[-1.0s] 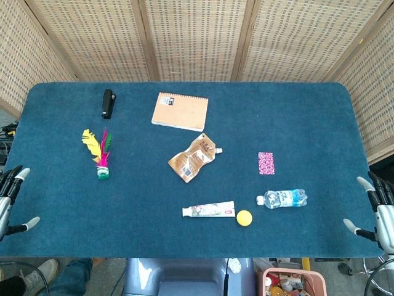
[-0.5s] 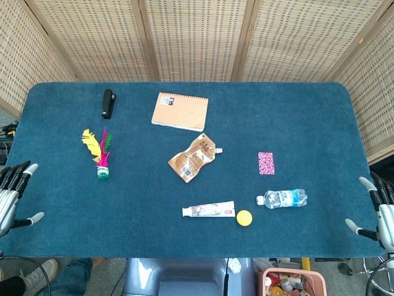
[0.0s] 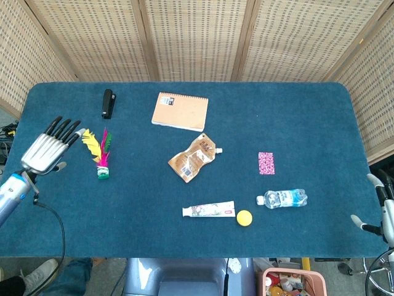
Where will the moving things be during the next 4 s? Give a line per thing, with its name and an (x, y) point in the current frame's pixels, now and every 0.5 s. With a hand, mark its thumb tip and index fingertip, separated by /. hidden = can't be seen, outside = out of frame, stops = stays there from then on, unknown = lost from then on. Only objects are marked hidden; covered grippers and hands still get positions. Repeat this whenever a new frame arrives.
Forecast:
colourful feather shuttlecock: (99, 152) (99, 152) (99, 153) (99, 154) (99, 154) (100, 144) (92, 134) (91, 147) (97, 146)
left robot hand: (65, 163)/(84, 129) (105, 150)/(119, 133) (108, 146)/(117, 137) (104, 144)/(110, 139) (103, 143)/(108, 139) (101, 128)/(108, 125) (94, 131)/(102, 128) (94, 145)/(102, 140) (98, 153)/(116, 133)
right robot hand: (352, 216)/(368, 175) (357, 214)/(375, 175) (358, 213)/(376, 174) (356, 212)/(374, 173) (355, 212)/(373, 173) (354, 212)/(371, 173) stops

